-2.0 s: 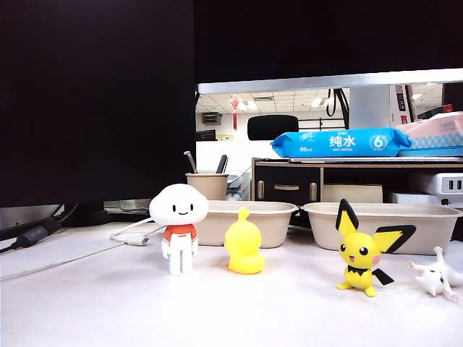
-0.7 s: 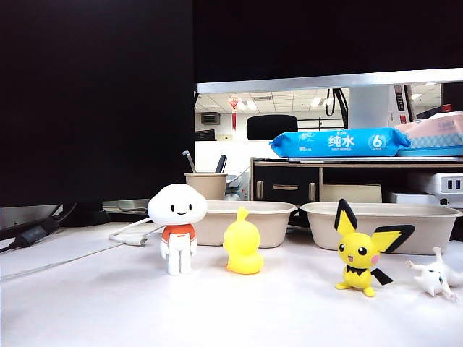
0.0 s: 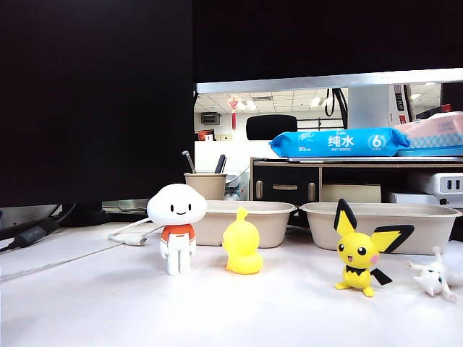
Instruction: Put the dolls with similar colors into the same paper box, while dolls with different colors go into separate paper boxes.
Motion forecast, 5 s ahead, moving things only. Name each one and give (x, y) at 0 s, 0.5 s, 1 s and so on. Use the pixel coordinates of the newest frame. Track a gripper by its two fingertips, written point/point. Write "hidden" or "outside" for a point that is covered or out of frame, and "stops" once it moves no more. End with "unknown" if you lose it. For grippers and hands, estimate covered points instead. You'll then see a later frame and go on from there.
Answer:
white doll with orange shirt: (178, 223) (179, 224) (185, 240) (179, 242) (179, 242) (177, 242) (172, 241) (162, 238) (165, 239) (158, 235) (146, 231)
yellow rubber duck: (243, 245) (243, 245) (243, 245) (243, 245) (243, 245) (245, 245) (228, 250) (218, 253) (217, 254) (211, 254) (206, 255)
robot's left gripper: (7, 221)/(7, 221) (18, 215)/(18, 215) (19, 201)/(19, 201) (19, 201)/(19, 201) (19, 201)/(19, 201) (19, 197)/(19, 197) (19, 197)/(19, 197) (19, 197)/(19, 197) (19, 197)/(19, 197) (19, 197)/(19, 197) (19, 192)/(19, 192)
robot's right gripper: outside (118, 112)/(177, 143) (111, 169)/(185, 183) (129, 172)/(202, 180) (130, 208)/(196, 209) (135, 248)/(202, 246) (152, 254)/(187, 253) (154, 235)/(168, 236) (150, 251)/(182, 251) (147, 254)/(163, 255) (136, 248)/(153, 250)

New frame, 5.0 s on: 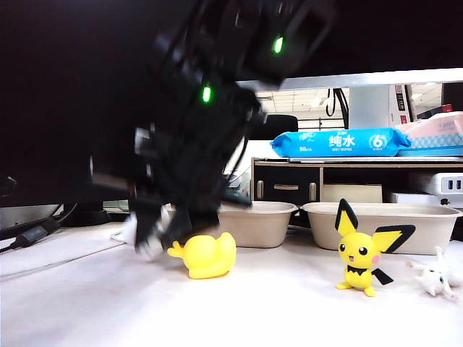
white doll with orange shirt: (146, 231) (162, 165) (254, 126) (317, 156) (348, 174) hidden hidden hidden hidden hidden hidden
robot's left gripper: (19, 192)/(19, 192) (19, 191)/(19, 191) (40, 192)/(40, 192) (44, 115)/(44, 115) (39, 119)/(39, 119) (45, 158)/(45, 158) (46, 208)/(46, 208) stops
robot's right gripper: (136, 247)/(153, 249) (147, 174)/(163, 179) (258, 134)/(273, 132) (346, 162)/(360, 159) (346, 190)/(368, 187) (251, 167)/(296, 181) (190, 218)/(250, 229) (183, 243)/(244, 251) (159, 245)/(223, 253) (157, 260)/(223, 262) (170, 263)/(221, 263)

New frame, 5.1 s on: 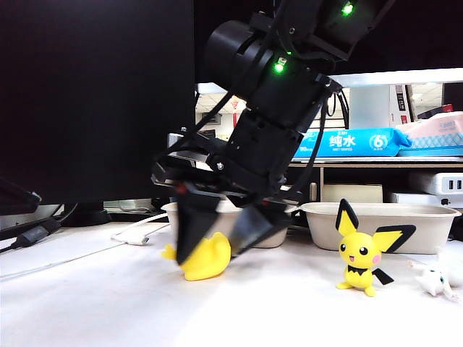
yellow rubber duck: (200, 257) (191, 230) (198, 201) (222, 189) (262, 214) (270, 214) stops
yellow Pichu doll: (363, 252) (363, 252) (363, 252) (363, 252) (363, 252) (363, 252) (363, 252) (363, 252) (362, 252) (359, 250) (316, 215)
robot's left gripper: (46, 208)/(46, 208) (46, 208)/(46, 208) (12, 169)/(12, 169) outside (9, 169)/(9, 169) (41, 201)/(41, 201) (39, 219)/(39, 219) (37, 235)/(37, 235) (37, 235)/(37, 235) (37, 235)/(37, 235) (39, 212)/(39, 212)
robot's right gripper: (172, 263)/(220, 263) (178, 256)/(215, 257) (164, 164)/(195, 171) (196, 185)/(229, 191) (200, 146)/(237, 154) (329, 160)/(366, 158) (347, 216)/(384, 207) (340, 268)/(376, 255) (351, 274)/(371, 266) (350, 270)/(366, 264) (316, 233)/(332, 229)

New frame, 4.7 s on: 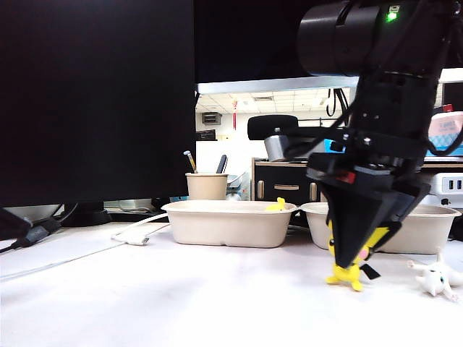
yellow Pichu doll: (354, 247) (278, 183) (229, 180) hidden hidden hidden hidden hidden hidden hidden hidden
white cat figurine: (438, 277) (438, 277) (438, 277) (438, 277) (438, 277) (438, 277) (438, 277) (438, 277) (431, 277) (423, 276) (417, 276)
robot's left gripper: (37, 234)/(37, 234) (23, 176)/(23, 176) outside outside (56, 243)/(56, 243) (56, 243)/(56, 243) (46, 231)/(46, 231) (19, 198)/(19, 198) stops
robot's right gripper: (344, 267)/(360, 261) (266, 171)/(283, 171) (207, 181)/(221, 182) (212, 169)/(234, 170) (327, 114)/(356, 115) (418, 235)/(462, 222) (411, 241)/outside (395, 225)/outside (394, 276)/outside (370, 283)/(433, 284) (379, 282)/(416, 283)

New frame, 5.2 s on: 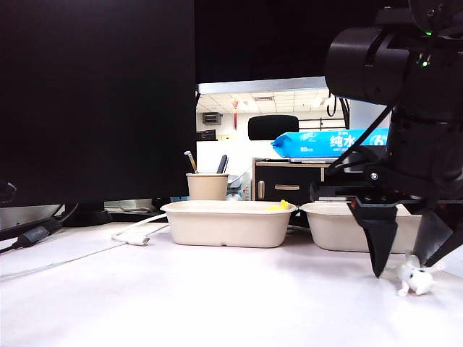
white cat figurine: (416, 276) (413, 268) (423, 260) (392, 205) (381, 151) (388, 179) hidden hidden hidden hidden hidden
robot's left gripper: (19, 198)/(19, 198) (19, 193)/(19, 193) (19, 171)/(19, 171) (12, 150)/(12, 150) (25, 147)/(25, 147) (52, 208)/(52, 208) (52, 207)/(52, 207) outside outside stops
robot's right gripper: (380, 282)/(415, 283) (382, 282)/(412, 282) (398, 283)/(423, 284) (350, 209)/(371, 210) (364, 160)/(383, 162) (375, 194)/(393, 195) (369, 196)/(398, 198) (384, 49)/(385, 50) outside outside outside

